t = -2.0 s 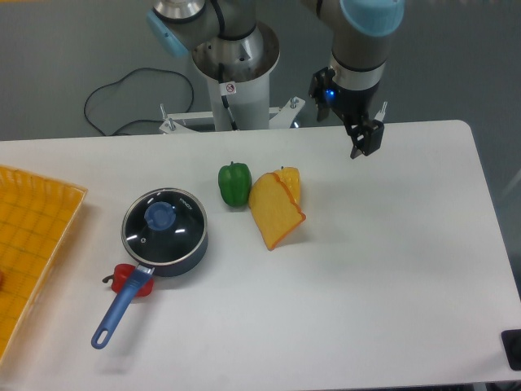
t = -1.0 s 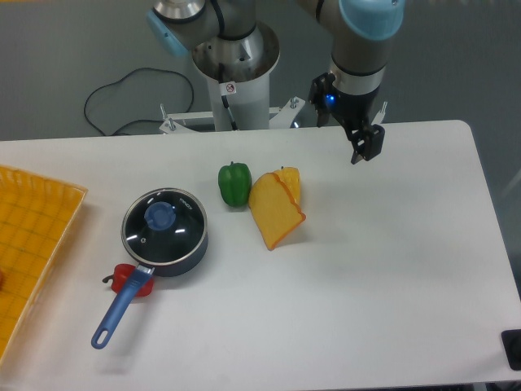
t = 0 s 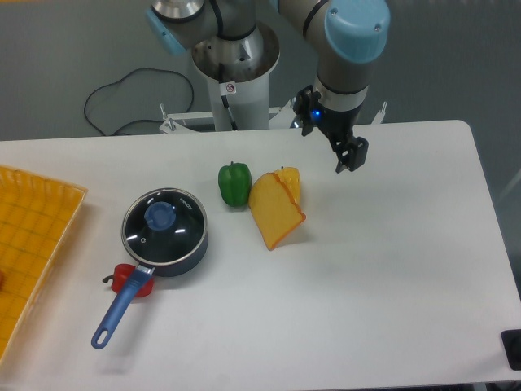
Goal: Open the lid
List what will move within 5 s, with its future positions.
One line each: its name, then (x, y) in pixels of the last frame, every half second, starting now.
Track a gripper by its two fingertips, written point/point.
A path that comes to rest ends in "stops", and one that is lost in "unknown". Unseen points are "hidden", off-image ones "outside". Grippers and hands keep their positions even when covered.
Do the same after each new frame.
gripper: (342, 168)/(310, 134) (334, 172)/(303, 138) (326, 178)/(296, 144) (324, 180)/(293, 147) (316, 185)/(284, 152) (314, 187)/(280, 155) (302, 205)/(268, 173) (281, 215)/(246, 185) (262, 226)/(227, 197) (242, 236)/(207, 209) (220, 242)/(186, 214)

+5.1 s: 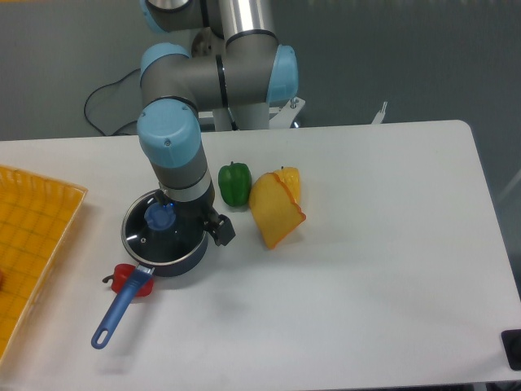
gripper: (219, 242)/(185, 214) (201, 243)/(170, 213) (186, 238)/(159, 208) (180, 235)/(153, 204) (171, 233)/(144, 203) (171, 237)/(146, 206) (172, 236)/(147, 205) (171, 236)/(147, 204) (171, 234)/(147, 202) (172, 231)/(149, 201) (169, 229)/(151, 205)

